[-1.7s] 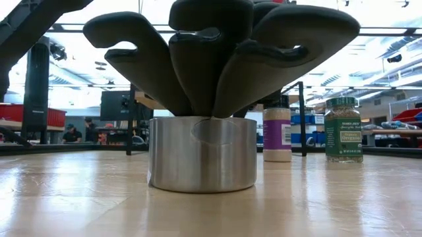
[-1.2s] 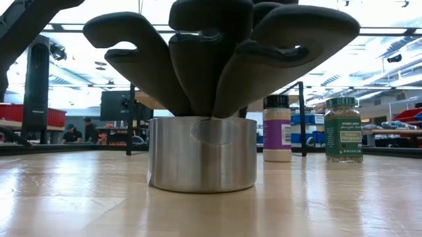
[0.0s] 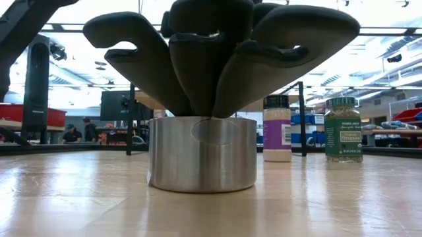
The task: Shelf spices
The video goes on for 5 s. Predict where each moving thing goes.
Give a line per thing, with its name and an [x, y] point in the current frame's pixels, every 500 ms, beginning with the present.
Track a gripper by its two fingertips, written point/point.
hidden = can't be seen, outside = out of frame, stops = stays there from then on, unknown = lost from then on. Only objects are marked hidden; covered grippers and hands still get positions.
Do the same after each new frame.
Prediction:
left gripper: [220, 111]/[207, 109] [219, 66]/[205, 66] [216, 14]/[202, 14] outside outside outside outside outside outside [214, 63]/[201, 65] [211, 72]/[198, 74]

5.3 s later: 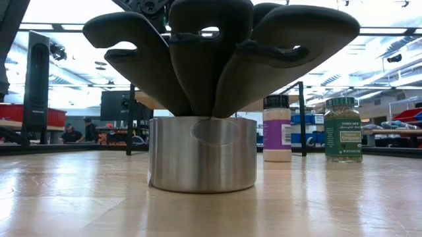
left gripper: [208, 76]/[195, 78] [207, 78]/[194, 80] [209, 79]/[191, 80] [212, 78]/[191, 80] [217, 74]/[196, 76] [223, 69]/[203, 71] [221, 76]/[201, 78] [218, 77]/[200, 79] [215, 78]/[198, 79] [213, 77]/[196, 78] [216, 61]/[199, 63]

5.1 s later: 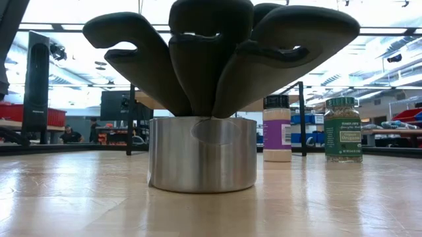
left gripper: [218, 56]/[200, 58] outside outside outside [106, 78]/[102, 79] [102, 125]/[98, 127] [101, 140]/[97, 141] stops
right gripper: outside outside outside outside [224, 65]/[239, 67] [228, 77]/[245, 78] [232, 80]/[249, 82] stops

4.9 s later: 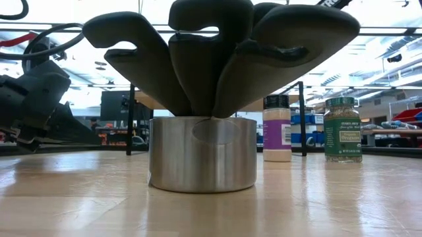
right gripper: [233, 79]/[247, 80] outside outside outside outside [289, 56]/[302, 58] [254, 70]/[268, 72] [229, 79]/[244, 80] stops

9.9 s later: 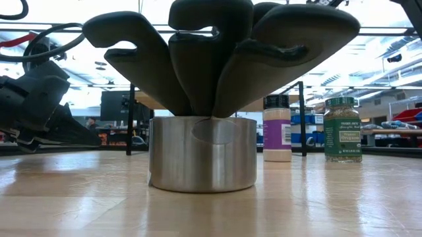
left gripper: [102, 144]/[98, 144] [102, 143]/[98, 143] [102, 143]/[98, 143] [102, 143]/[98, 143] [102, 143]/[98, 143] [102, 143]/[98, 143] [119, 125]/[114, 126] [162, 83]/[156, 85] [191, 64]/[181, 67] [198, 76]/[182, 79] [199, 81]/[182, 83]
right gripper: [220, 79]/[235, 80] [220, 78]/[235, 80] [220, 78]/[235, 79] [218, 78]/[232, 79] [217, 78]/[232, 79] [216, 77]/[231, 78] [211, 75]/[227, 76] outside outside outside outside

